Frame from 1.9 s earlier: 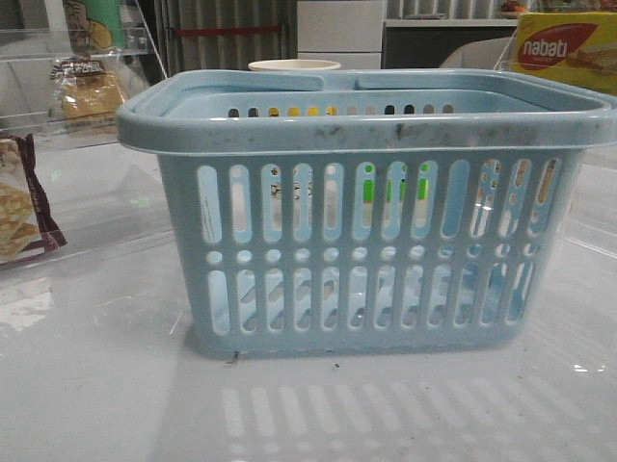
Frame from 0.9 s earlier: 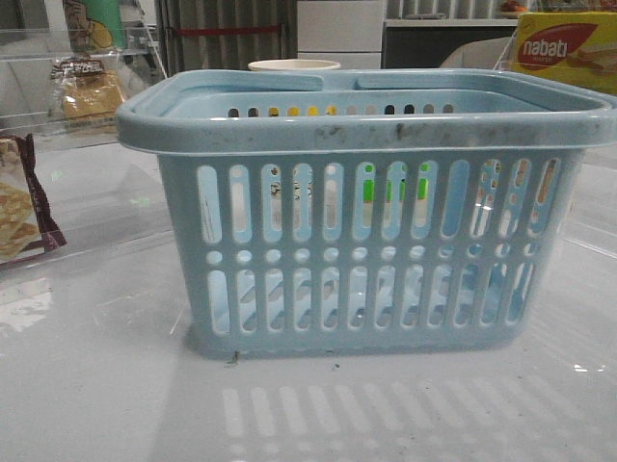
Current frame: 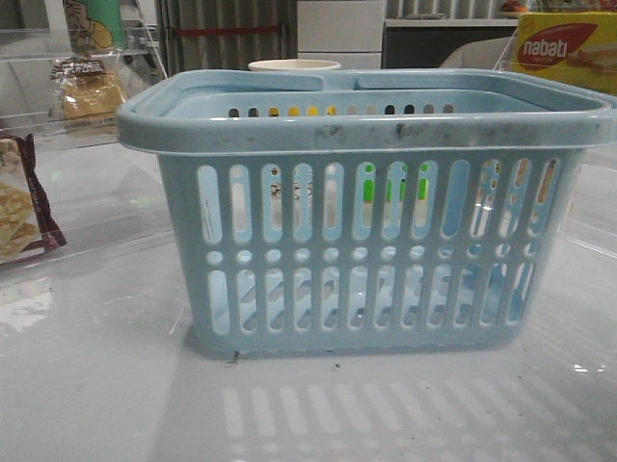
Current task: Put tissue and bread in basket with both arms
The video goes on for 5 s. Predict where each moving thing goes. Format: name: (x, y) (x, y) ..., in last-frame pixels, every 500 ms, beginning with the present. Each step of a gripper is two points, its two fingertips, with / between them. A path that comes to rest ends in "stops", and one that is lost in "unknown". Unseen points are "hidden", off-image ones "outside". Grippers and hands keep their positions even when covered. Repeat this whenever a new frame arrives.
black tissue pack: hidden hidden hidden hidden hidden hidden hidden hidden hidden (432, 140) (469, 286)
robot's right gripper: outside outside outside outside outside outside outside outside outside (443, 111)/(487, 119) outside

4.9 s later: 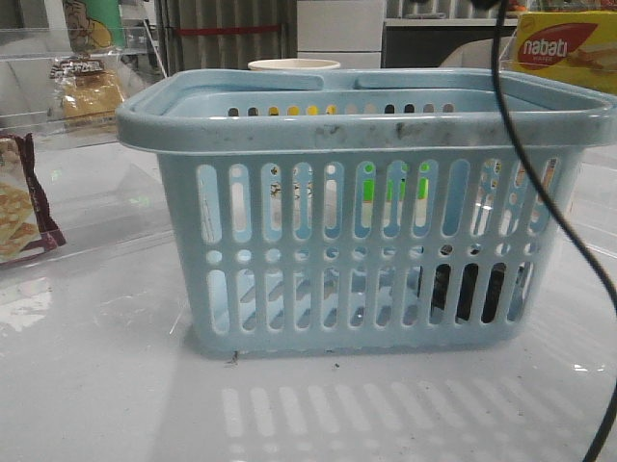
robot's left gripper: outside outside outside outside outside/(35, 64) (39, 64)/(90, 64) (63, 83)/(97, 84) (73, 102)/(100, 104) (76, 84)/(87, 84) outside outside
robot's right gripper: (463, 29)/(511, 39) outside outside stops

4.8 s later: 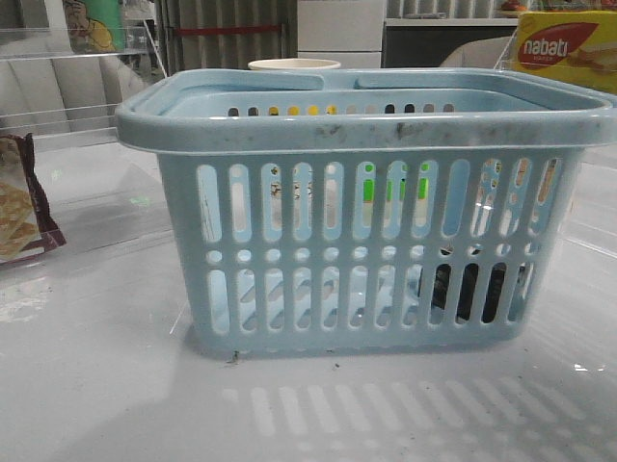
bread in clear wrapper: hidden hidden (306, 185) (294, 244) stops
robot's left gripper: outside (296, 33)/(309, 34) (296, 98)/(338, 106) outside outside outside stops

